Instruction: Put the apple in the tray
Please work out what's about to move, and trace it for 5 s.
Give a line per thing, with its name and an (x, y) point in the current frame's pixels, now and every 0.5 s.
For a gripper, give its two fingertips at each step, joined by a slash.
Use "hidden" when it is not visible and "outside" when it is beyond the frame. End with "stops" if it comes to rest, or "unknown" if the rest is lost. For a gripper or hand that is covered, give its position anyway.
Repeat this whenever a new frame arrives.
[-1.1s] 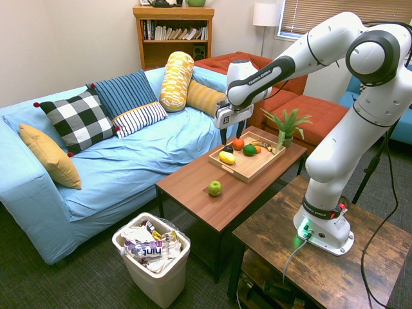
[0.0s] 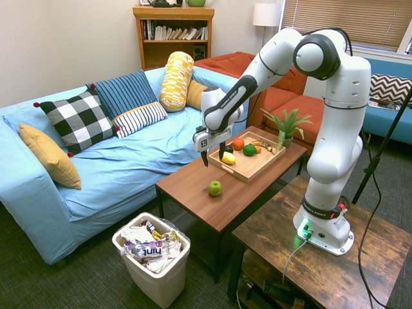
green apple: (215, 188) (215, 188) (215, 188) (215, 188) (214, 188) (214, 187) (214, 180) (226, 157) (249, 150) (253, 156) (250, 160)
robot gripper: (207, 166)/(221, 159) (207, 176)/(221, 168) (207, 185)/(221, 177) (207, 188)/(221, 180) (207, 192)/(220, 183) (207, 193)/(219, 184) (208, 185)/(219, 177) (220, 160)/(233, 153) (243, 154)/(255, 147) (247, 159)/(259, 153) (245, 162)/(256, 157)

